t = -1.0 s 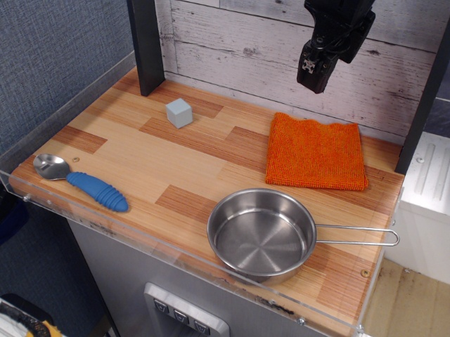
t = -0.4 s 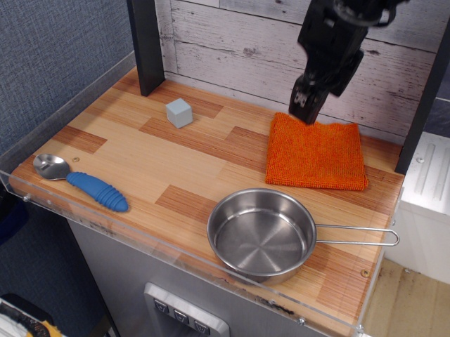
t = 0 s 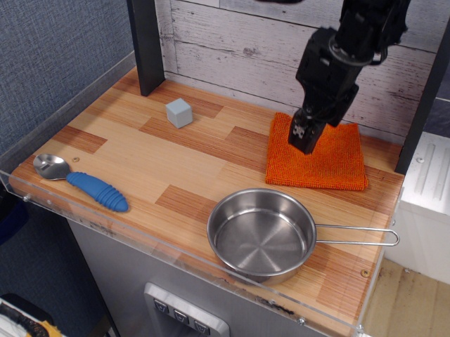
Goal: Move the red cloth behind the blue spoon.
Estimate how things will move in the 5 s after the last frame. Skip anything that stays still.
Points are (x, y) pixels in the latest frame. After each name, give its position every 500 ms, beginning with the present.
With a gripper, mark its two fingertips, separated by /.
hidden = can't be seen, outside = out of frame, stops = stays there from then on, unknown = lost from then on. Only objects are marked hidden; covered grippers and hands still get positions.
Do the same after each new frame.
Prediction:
orange-red cloth: (316, 153) (316, 153) (318, 152) (292, 157) (247, 153) (206, 151) (169, 153) (142, 155) (132, 157) stops
black robot gripper: (302, 152)/(333, 126) (300, 172)/(328, 147) (302, 173)/(330, 147) (276, 179)/(304, 152) (232, 175)/(258, 147) (191, 173)/(216, 144) (156, 175)/(179, 145) (128, 178)/(151, 147) (117, 180)/(140, 149) (124, 161)/(148, 128) (131, 142)/(155, 107)

